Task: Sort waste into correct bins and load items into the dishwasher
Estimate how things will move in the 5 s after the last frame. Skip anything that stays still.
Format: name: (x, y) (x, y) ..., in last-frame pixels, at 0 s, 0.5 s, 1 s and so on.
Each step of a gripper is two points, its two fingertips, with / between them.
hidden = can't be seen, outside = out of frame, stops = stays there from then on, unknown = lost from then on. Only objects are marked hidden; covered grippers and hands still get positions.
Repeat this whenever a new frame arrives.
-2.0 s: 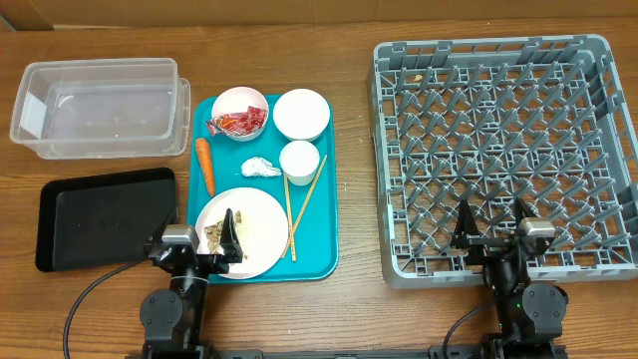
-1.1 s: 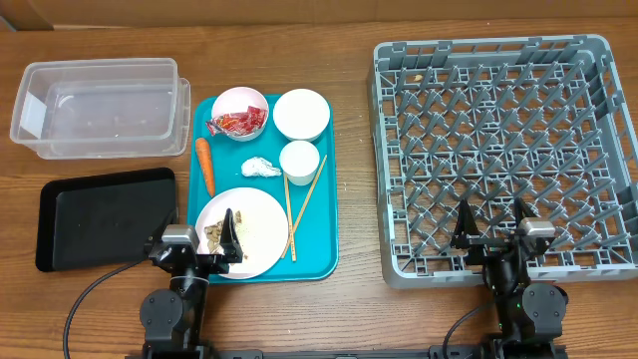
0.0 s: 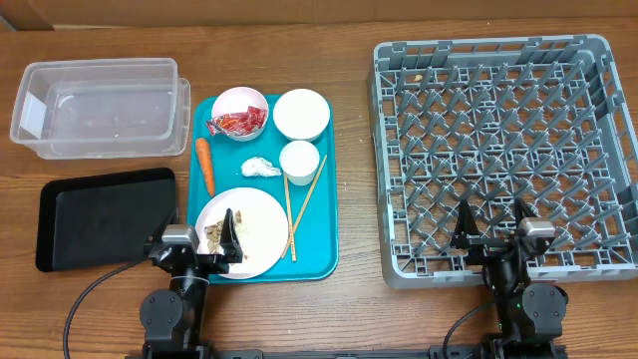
red snack wrapper: (237, 122) (237, 122) (237, 122) (237, 122) (237, 122) (237, 122) (237, 122) (237, 121) (238, 119) (232, 105) (193, 61)
robot's left gripper: (176, 211)/(228, 210) (176, 211)/(228, 210) (172, 208)/(224, 206) (166, 223)/(219, 218) (163, 199)/(219, 192) (178, 179)/(230, 169) (201, 159)/(239, 133) (212, 146)/(241, 122) (223, 133)/(231, 126) (229, 128)/(229, 128) (161, 66)/(161, 66)
robot's right gripper: (463, 202)/(515, 202) (463, 202)/(515, 202) (460, 202)/(511, 200) (467, 194)/(519, 194) (467, 178)/(521, 183) (461, 174)/(513, 180) stops

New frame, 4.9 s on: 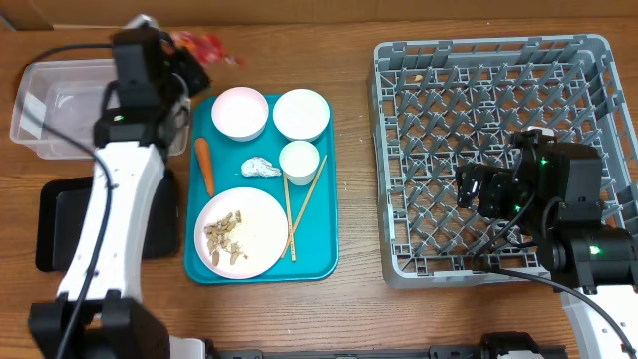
red snack wrapper: (204, 48) (149, 115) (143, 116) (141, 117) (141, 117) (141, 117) (142, 107) hidden hidden (141, 100) (141, 100)
crumpled white tissue: (260, 168) (260, 168) (260, 168) (260, 168) (255, 170) (188, 106) hidden (85, 132) stops
robot's left gripper: (182, 63)/(182, 63) (118, 106)/(138, 88) (212, 162)/(237, 145) (241, 169)/(265, 157) (252, 173)/(256, 170) (182, 103)/(190, 99) (92, 111)/(123, 88) (169, 154)/(199, 137) (195, 180)/(222, 167) (202, 186)/(223, 176) (202, 185)/(219, 176)

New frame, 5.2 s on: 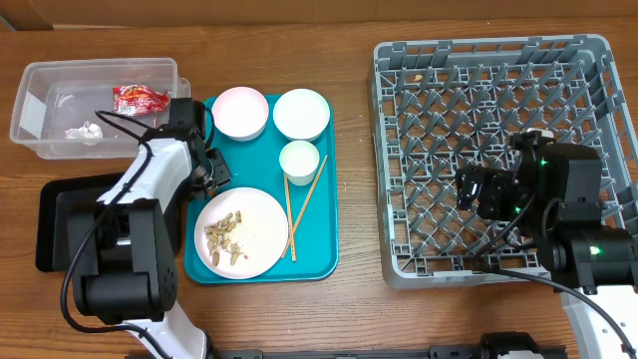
orange carrot: (205, 166) hidden hidden (200, 163) (180, 183) (139, 192) (125, 210) (126, 217) hidden (126, 217) (126, 217)
white cup: (299, 162) (299, 162) (299, 162) (299, 162) (299, 162) (299, 162) (299, 162) (299, 162) (299, 162) (299, 162) (318, 149)
wooden chopstick: (304, 206) (304, 206) (304, 206) (304, 206) (304, 206) (304, 206) (304, 206) (304, 206) (304, 206) (304, 206) (322, 213)
robot's left gripper: (203, 189)/(220, 181) (206, 189)/(218, 184) (211, 190)/(214, 188) (203, 184)/(207, 183) (184, 206)/(188, 205) (145, 213)/(148, 210) (124, 231)/(139, 220) (134, 232)/(165, 208) (225, 164)/(254, 151) (266, 142)/(293, 138) (286, 160)/(290, 160)

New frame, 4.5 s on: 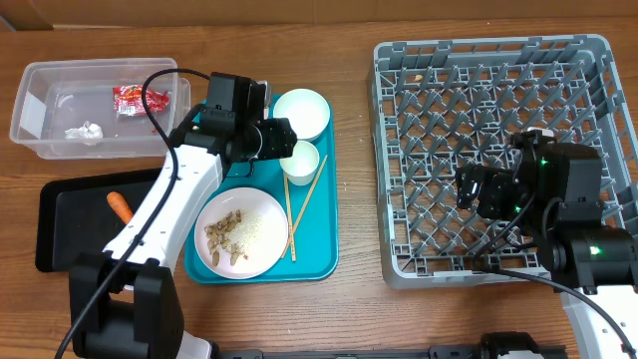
white cup: (299, 162) (318, 149) (336, 137) (356, 135) (365, 134) (378, 134) (381, 135) (379, 134) (449, 129) (544, 168) (562, 208)
wooden chopstick: (304, 206) (322, 213) (340, 220) stops
robot's left gripper: (266, 142)/(293, 138) (286, 160)/(290, 160) (312, 134)/(312, 134) (339, 135)/(339, 135) (349, 133)/(349, 133) (363, 140)/(363, 140) (366, 142)/(366, 142) (364, 142)/(365, 141) (325, 139)/(331, 135) (270, 166)/(277, 163) (267, 167)/(275, 164)
robot's right gripper: (458, 176)/(509, 182) (458, 177)/(509, 182) (466, 165)/(519, 173) (409, 157)/(443, 137) (385, 180)/(393, 142) (379, 160)/(397, 122) (378, 157)/(390, 122) (380, 156)/(388, 130) (420, 140)/(444, 137) (574, 178)/(602, 200) (557, 188)/(599, 225)

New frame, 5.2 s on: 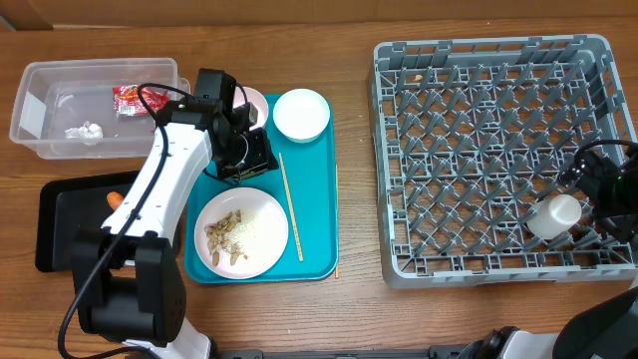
white bowl: (301, 114) (301, 114) (301, 114) (308, 117) (336, 120) (377, 128) (407, 140) (543, 60) hidden (557, 116) hidden
robot's left gripper: (265, 170)/(277, 165) (258, 161)/(272, 156) (279, 137)/(300, 131) (286, 140)/(297, 134) (299, 137)/(299, 137) (356, 138)/(356, 138) (374, 147)/(374, 147) (305, 133)/(339, 126) (292, 136)/(328, 130) (292, 137)/(328, 130) (286, 138)/(332, 130)
robot's right gripper: (555, 186)/(596, 223) (477, 149)/(524, 165) (465, 150)/(512, 163) (465, 151)/(512, 164) (467, 154)/(515, 167) (443, 144)/(473, 147) (438, 150)/(439, 150) (567, 87)/(567, 87) (632, 107)/(632, 107) (528, 120)/(574, 121) (528, 104)/(588, 118)

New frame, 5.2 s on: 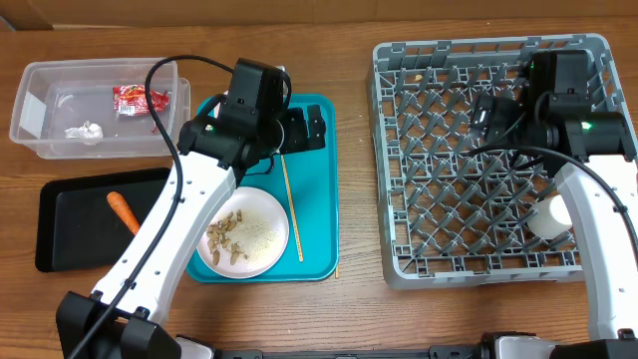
pink bowl: (242, 113) (242, 113) (240, 113) (260, 103) (358, 60) (450, 51) (441, 76) (433, 101) (418, 110) stops
robot's left gripper: (276, 135)/(324, 127) (256, 104)/(298, 101) (261, 119)/(271, 118) (268, 122)/(268, 122) (377, 37)/(377, 37) (471, 48)/(471, 48) (462, 70)/(462, 70) (414, 72)/(433, 44) (382, 93)/(412, 75) (256, 135)/(306, 124) (197, 171)/(245, 149)
robot's right gripper: (477, 121)/(531, 132) (459, 141)/(510, 152) (458, 147)/(508, 158) (460, 150)/(511, 162) (520, 153)/(574, 177) (543, 169)/(597, 202) (543, 168)/(598, 202) (543, 168)/(598, 201) (543, 168)/(598, 201) (530, 160)/(584, 190) (395, 176)/(441, 168)

